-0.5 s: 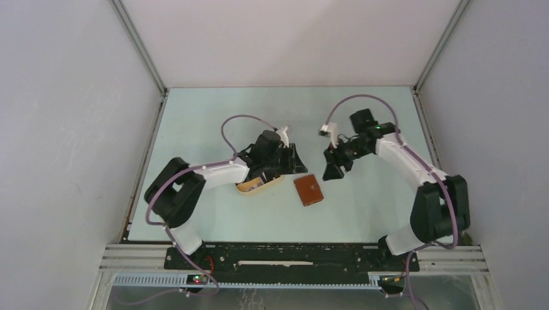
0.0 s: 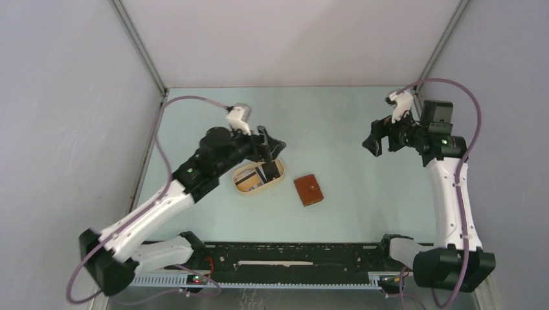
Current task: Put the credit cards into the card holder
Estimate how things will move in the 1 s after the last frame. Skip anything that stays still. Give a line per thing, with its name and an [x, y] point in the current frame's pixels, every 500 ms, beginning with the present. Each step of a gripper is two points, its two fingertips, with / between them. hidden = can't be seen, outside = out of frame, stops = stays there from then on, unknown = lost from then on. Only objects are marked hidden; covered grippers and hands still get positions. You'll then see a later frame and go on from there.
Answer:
robot's left gripper: [266, 139]/[284, 143] [223, 135]/[246, 138] [212, 138]/[236, 140]
robot's right gripper: [363, 143]/[382, 133] [382, 124]/[407, 118] [382, 124]/[406, 118]

